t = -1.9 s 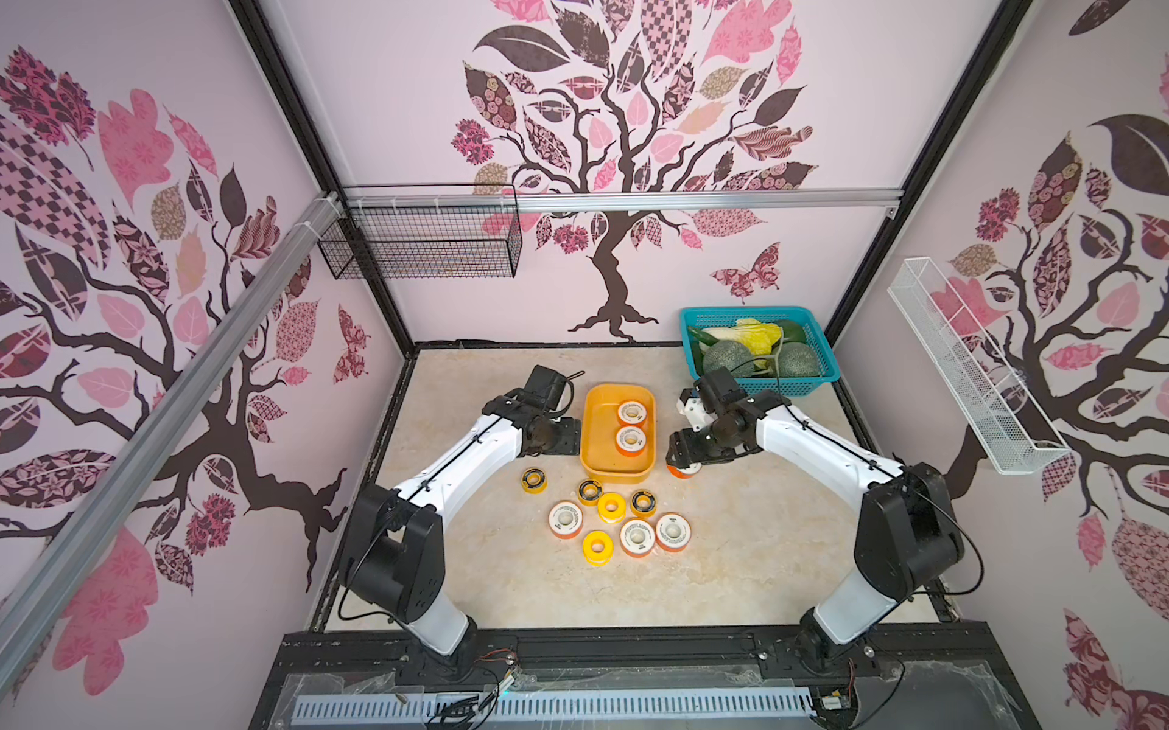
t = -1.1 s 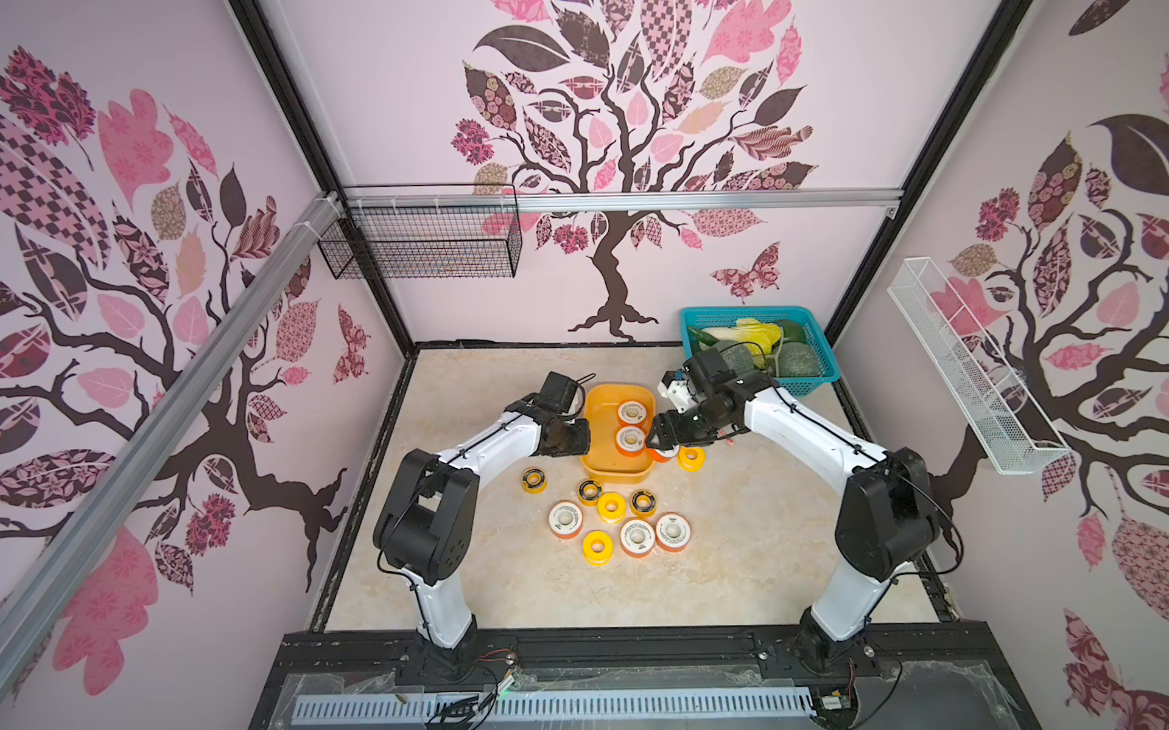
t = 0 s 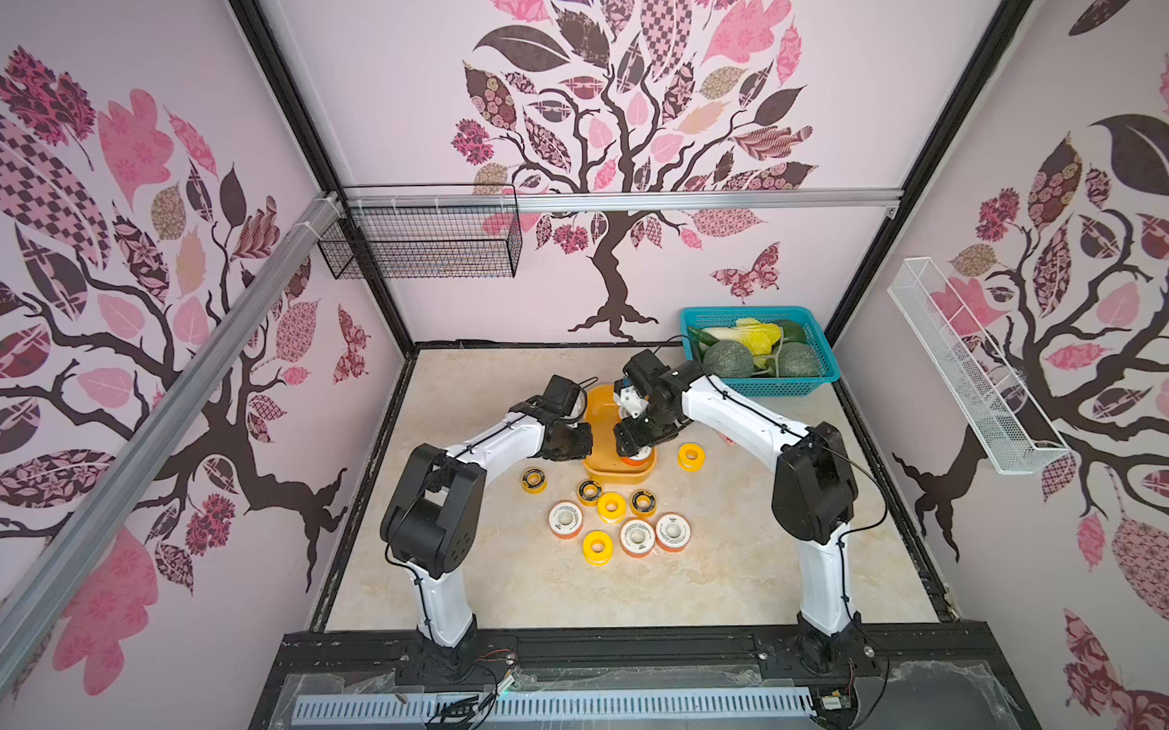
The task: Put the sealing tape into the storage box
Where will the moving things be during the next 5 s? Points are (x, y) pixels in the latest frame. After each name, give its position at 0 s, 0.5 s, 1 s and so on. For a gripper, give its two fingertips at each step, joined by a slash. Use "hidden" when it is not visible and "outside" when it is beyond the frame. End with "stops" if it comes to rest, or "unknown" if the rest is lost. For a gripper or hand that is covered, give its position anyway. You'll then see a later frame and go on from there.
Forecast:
robot's right gripper: (620, 453)/(647, 442) (618, 462)/(645, 449) (616, 467)/(641, 452) (614, 471)/(640, 455) (615, 471)/(643, 455) (611, 468)/(635, 454) (611, 457)/(618, 453) (614, 464)/(620, 461) (619, 465)/(625, 462) stops

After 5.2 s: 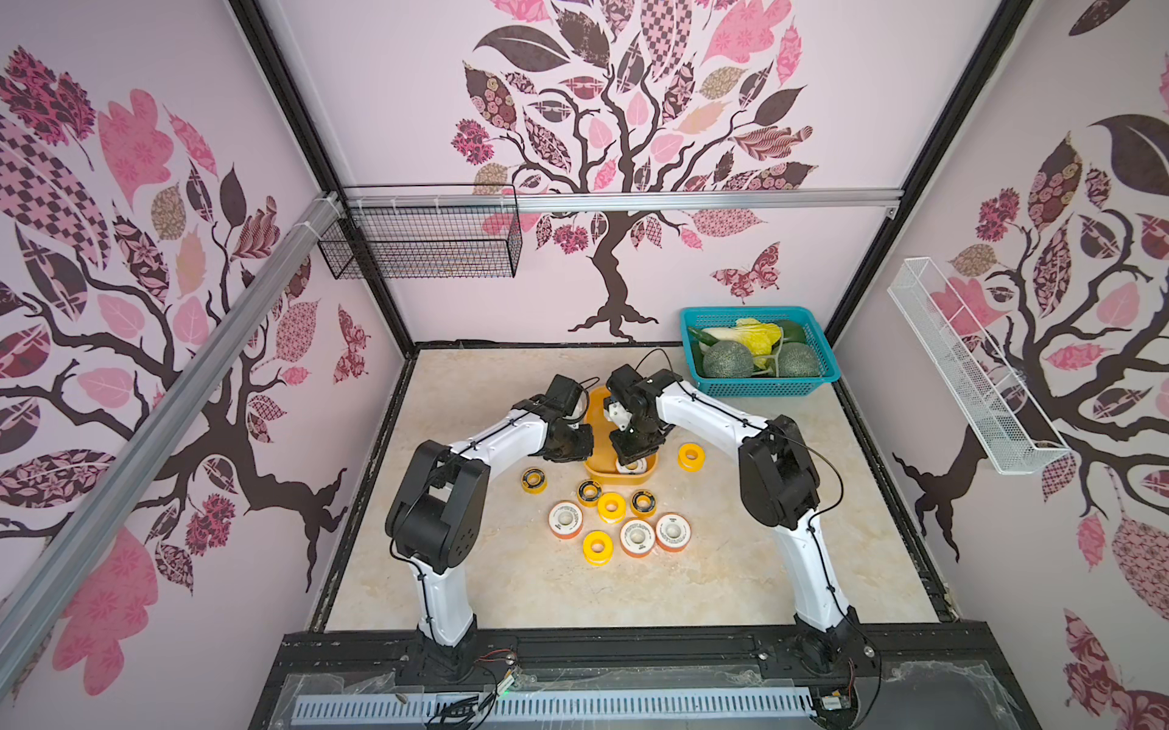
robot's left gripper: (582, 454)/(589, 453) (588, 456)/(595, 455) (581, 455)/(603, 452) (558, 432)/(585, 430) (521, 465)/(551, 463) stops
robot's right gripper: (621, 462)/(633, 457) (638, 429)/(655, 426) (666, 435)/(685, 433) (690, 440)/(709, 441) (690, 451)/(709, 453) (687, 455)/(707, 457) (685, 455)/(705, 457) (685, 455)/(704, 457) (684, 455)/(704, 458) (679, 458)/(697, 462) (660, 432)/(671, 435)

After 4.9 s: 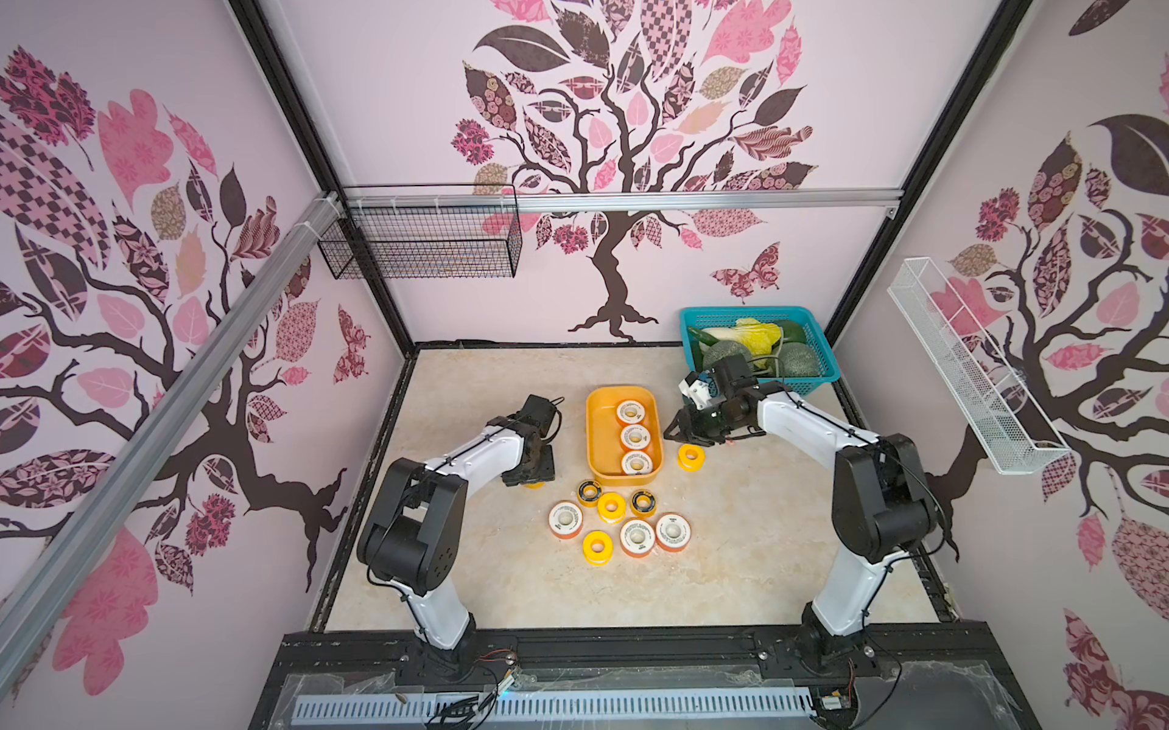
robot's left gripper: (521, 477)/(545, 473) (526, 457)/(550, 454) (549, 430)/(573, 429) (580, 417)/(603, 417) (591, 410)/(613, 410) (594, 408)/(615, 409) (594, 410)/(615, 411) (591, 410)/(612, 411) (590, 411)/(612, 412) (586, 407)/(608, 410) (584, 404)/(606, 409)

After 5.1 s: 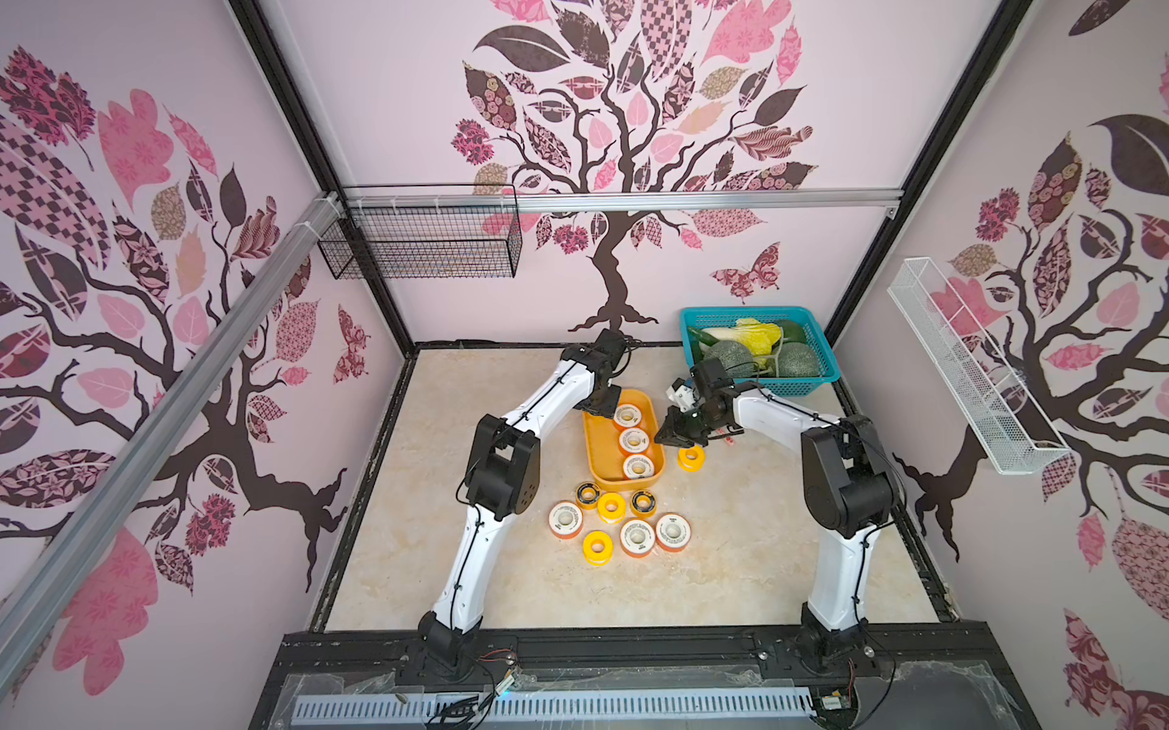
robot's left gripper: (584, 404)/(606, 410) (587, 407)/(608, 413) (587, 411)/(608, 418) (585, 410)/(610, 417) (585, 398)/(610, 404) (545, 413)/(572, 411) (539, 440)/(566, 437) stops
robot's right gripper: (656, 440)/(660, 441) (656, 440)/(660, 441) (656, 440)/(659, 441) (656, 440)/(659, 441) (654, 439)/(661, 442) (661, 422)/(677, 426) (665, 472)/(687, 469) (640, 500)/(667, 489) (634, 506)/(661, 493) stops

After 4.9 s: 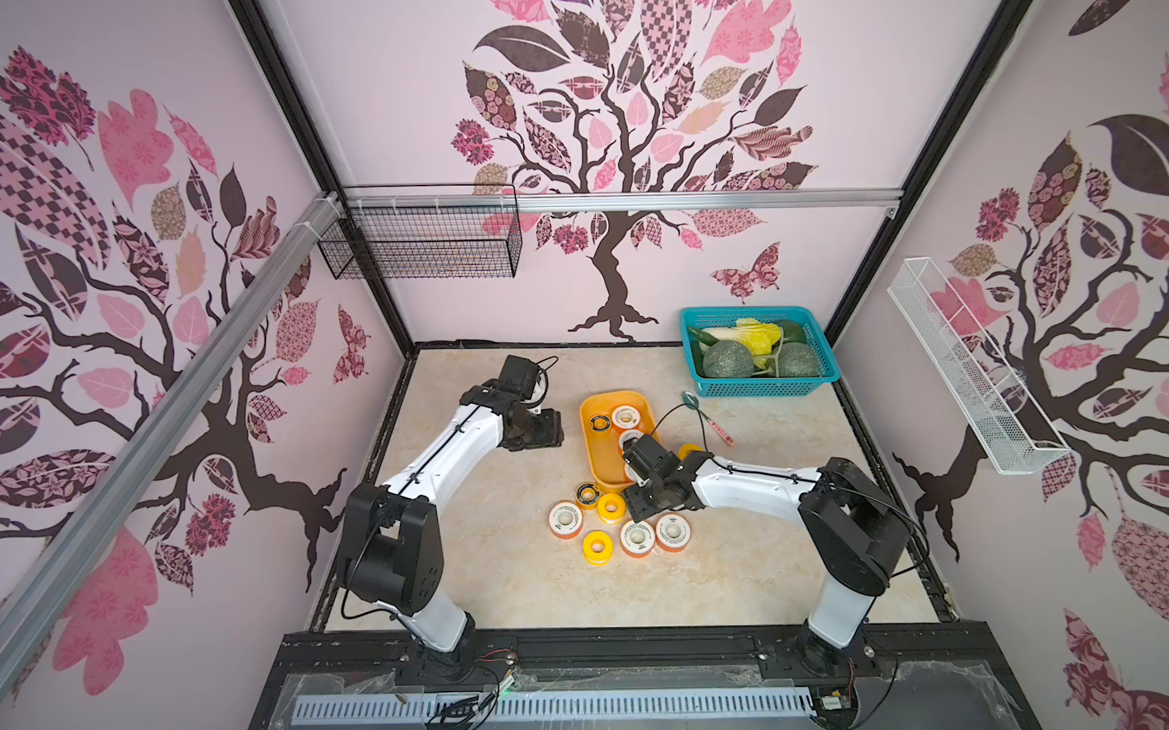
robot's left gripper: (536, 440)/(563, 437) (535, 440)/(562, 437) (542, 441)/(568, 437) (563, 435)/(584, 429) (577, 436)/(589, 433) stops
robot's right gripper: (629, 507)/(654, 494) (633, 507)/(654, 497) (637, 501)/(659, 492) (653, 481)/(676, 474) (634, 455)/(656, 448) (608, 442)/(628, 435) (601, 443)/(621, 437) stops

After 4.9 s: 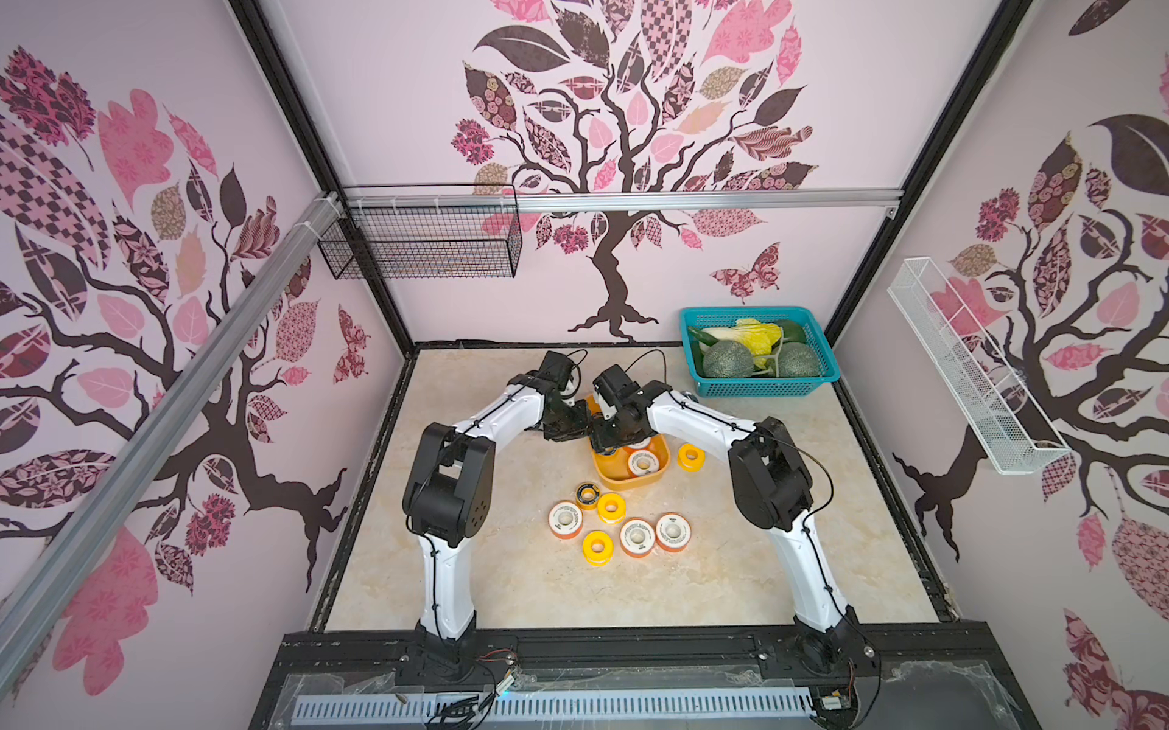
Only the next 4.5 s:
white and orange tape roll: hidden hidden (625, 414) (625, 414) (625, 414) (630, 411) (648, 412) stops
black and yellow tape roll: hidden hidden (599, 420) (599, 420) (600, 419) (604, 416) (621, 414) stops
robot's left gripper: (583, 434)/(590, 432) (583, 434)/(590, 432) (575, 429)/(592, 426) (560, 429)/(580, 429) (552, 465)/(572, 465) (557, 469)/(578, 469) (570, 482)/(595, 484) (570, 486)/(600, 489) stops
robot's right gripper: (593, 444)/(618, 438) (599, 433)/(624, 427) (640, 428)/(664, 427) (656, 422)/(670, 422) (652, 418)/(660, 418) (658, 420)/(662, 420) (671, 424)/(676, 424) stops

